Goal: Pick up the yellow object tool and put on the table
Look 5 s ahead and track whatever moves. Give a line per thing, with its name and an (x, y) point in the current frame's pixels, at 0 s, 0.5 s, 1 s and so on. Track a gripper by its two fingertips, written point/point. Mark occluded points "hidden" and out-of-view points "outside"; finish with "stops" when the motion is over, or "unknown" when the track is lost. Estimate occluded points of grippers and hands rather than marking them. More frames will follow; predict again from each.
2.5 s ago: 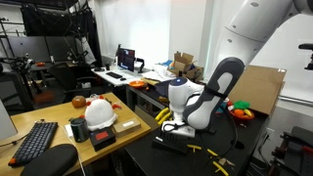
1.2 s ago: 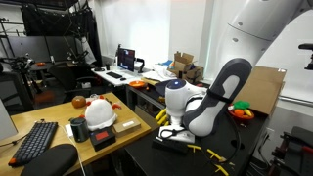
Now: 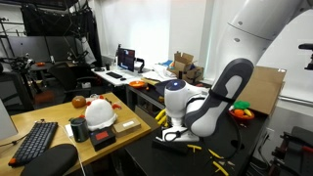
gripper: (184, 139)/(168, 140) (189, 139)/(172, 142) (192, 137)/(175, 139) (193, 135)/(177, 138) (193, 135)/(176, 138) stops

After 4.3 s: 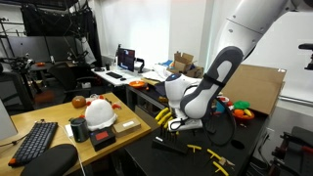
gripper: (193, 134)/(177, 137) (192, 134)/(176, 136) (192, 134)/(176, 135) (192, 134)/(175, 135) (192, 133)/(175, 133) (184, 134)/(176, 133) (180, 134)/(177, 134) (179, 134)/(177, 134) (179, 134)/(177, 134) (178, 134)/(175, 133) (175, 132)/(172, 132)

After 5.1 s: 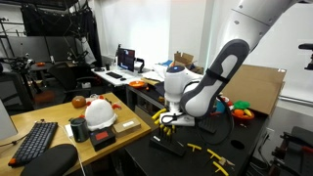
yellow T-handle hex key: (173, 130) (175, 131) (177, 130) (183, 125) (189, 124) (192, 131) (198, 140) (203, 143) (200, 145) (197, 149) (196, 152)
gripper: (175, 131)/(172, 131) (174, 128)/(171, 129) (180, 129)/(177, 131) (185, 123)/(183, 124) (195, 120)/(193, 121) (197, 129)/(195, 130) (203, 137)/(201, 138) (209, 140)/(207, 140) (206, 143)/(204, 143) (203, 143)/(201, 143) (204, 142)/(195, 142)

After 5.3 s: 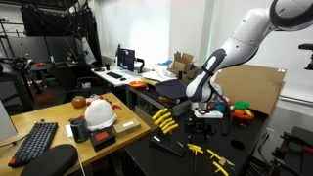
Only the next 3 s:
gripper: (205, 142)/(192, 142) (204, 140)/(189, 143) (199, 124)/(185, 129) (198, 116)/(184, 122) (197, 109)/(183, 114) (198, 103)/(184, 107) (200, 100)/(185, 104)

